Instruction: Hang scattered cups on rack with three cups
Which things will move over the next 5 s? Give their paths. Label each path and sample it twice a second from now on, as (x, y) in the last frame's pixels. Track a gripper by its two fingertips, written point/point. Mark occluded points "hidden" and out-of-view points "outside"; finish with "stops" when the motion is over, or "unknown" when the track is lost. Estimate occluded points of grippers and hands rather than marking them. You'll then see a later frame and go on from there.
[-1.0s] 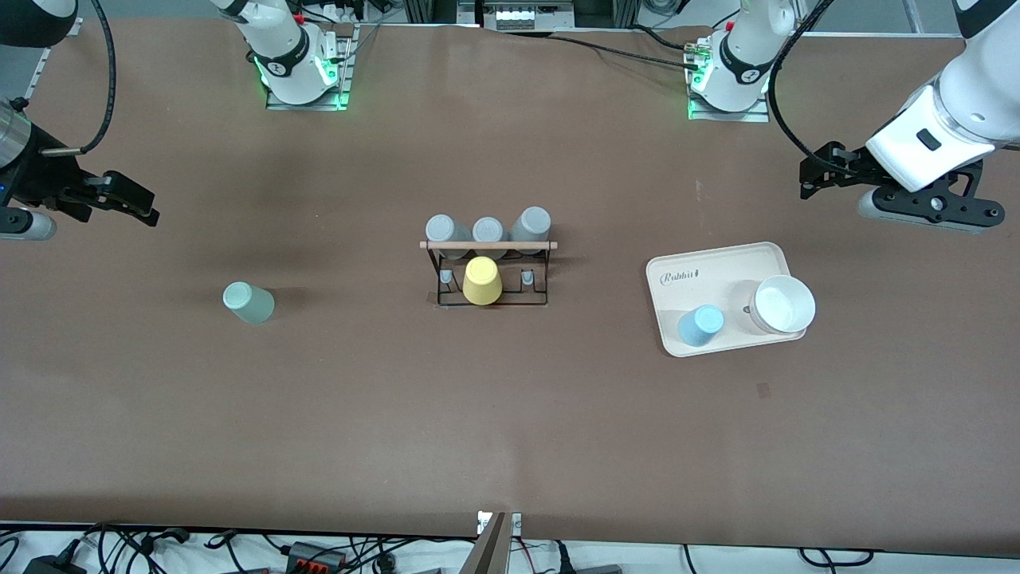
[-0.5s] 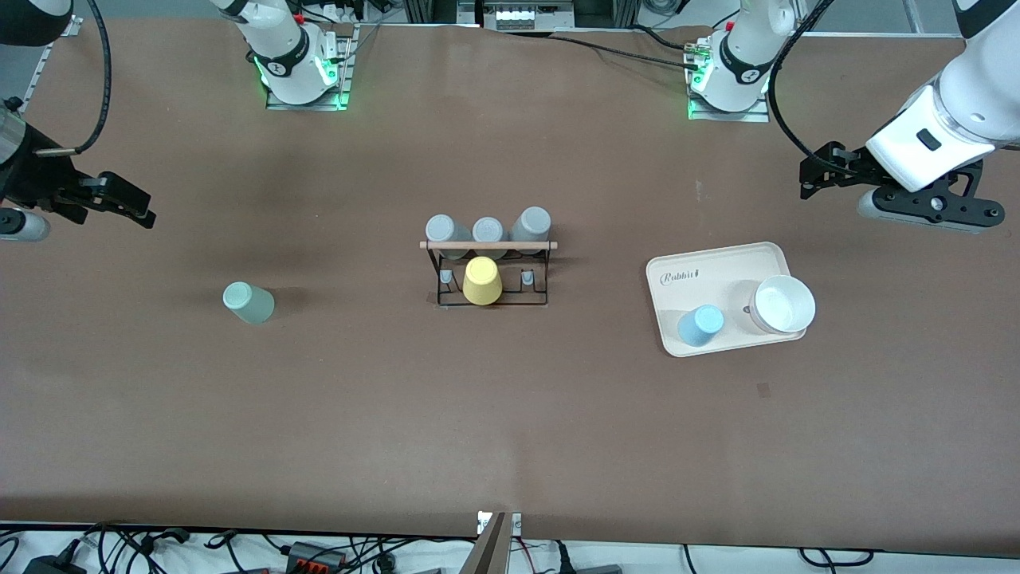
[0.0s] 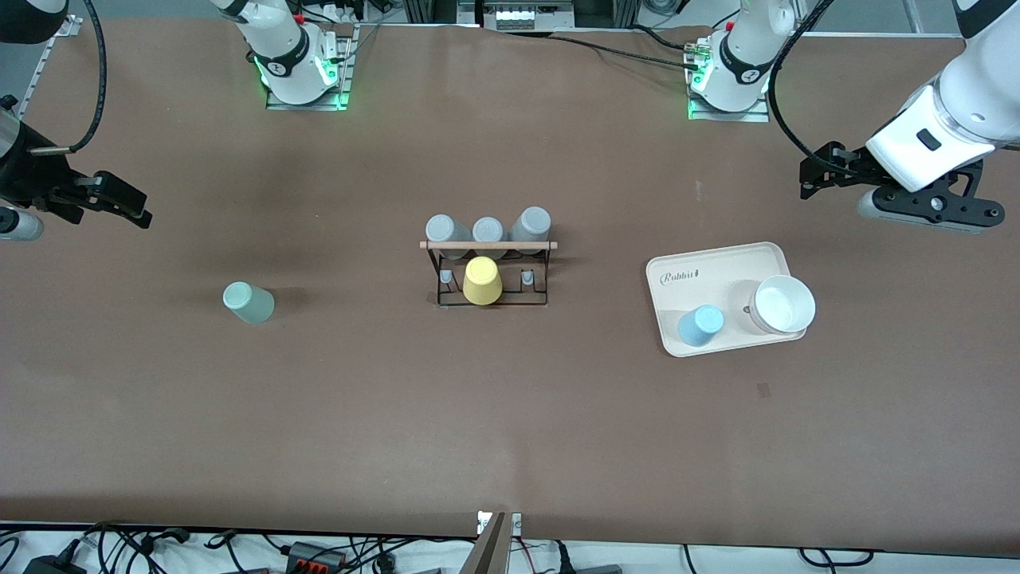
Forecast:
robot's left gripper: (804, 194)/(870, 204) (804, 194)/(870, 204) (804, 194)/(870, 204) (804, 194)/(870, 204) (804, 194)/(870, 204) (805, 200)/(871, 210) (775, 280)/(832, 288) (722, 318)/(768, 325) (695, 314)/(738, 322) (693, 318)/(735, 328) (684, 316)/(721, 325)
robot's right gripper: (83, 219)/(145, 223) (84, 219)/(147, 223) (91, 223)/(153, 227) (112, 237)/(171, 241) (146, 255)/(200, 258) (180, 282)/(230, 282) (203, 292)/(248, 290) (209, 294)/(252, 292) (217, 295)/(259, 293) (225, 296)/(255, 294) (226, 300)/(255, 297)

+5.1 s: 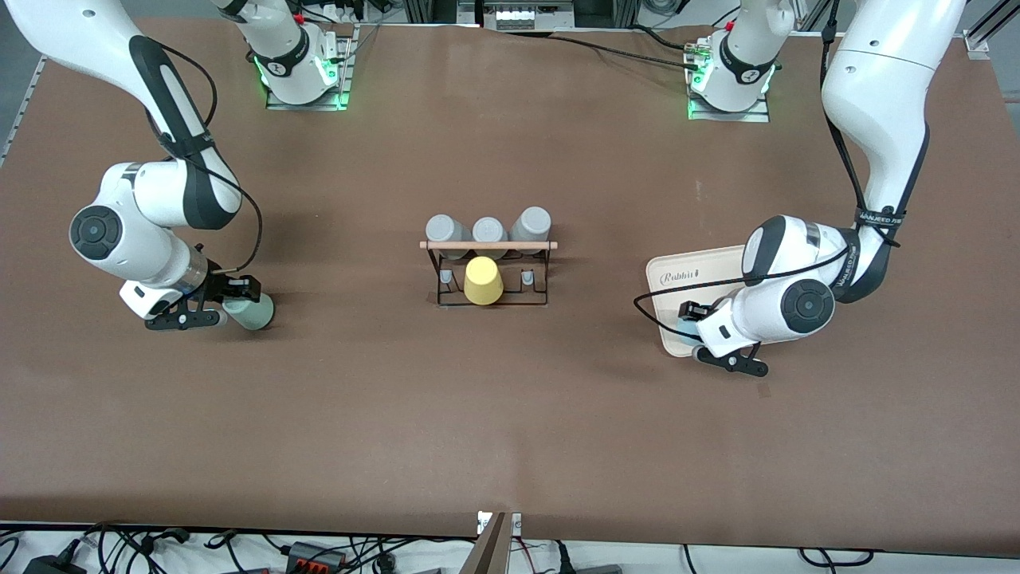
pale green cup: (249, 308) (237, 309) (233, 312) (239, 313) (265, 311) (302, 301) (366, 288) (423, 283) (437, 284) (442, 287) (446, 290)
light blue cup: (695, 327) (691, 333) hidden hidden hidden (529, 282) stops
robot's left gripper: (685, 316)/(719, 325) (683, 321)/(712, 333) (594, 290)/(628, 299) (525, 253)/(558, 259) (512, 262)/(544, 268) (532, 292)/(580, 298) (663, 298)/(719, 293) (766, 263)/(830, 261) (789, 221)/(854, 220) (790, 220)/(852, 218) (783, 218)/(845, 217)
robot's right gripper: (225, 300)/(254, 298) (210, 301)/(242, 298) (203, 305)/(236, 301) (210, 303)/(245, 301) (238, 300)/(273, 300) (276, 288)/(311, 289) (341, 271)/(375, 275) (407, 267)/(440, 271) (421, 266)/(453, 270) (424, 275)/(455, 279) (418, 279)/(458, 284)

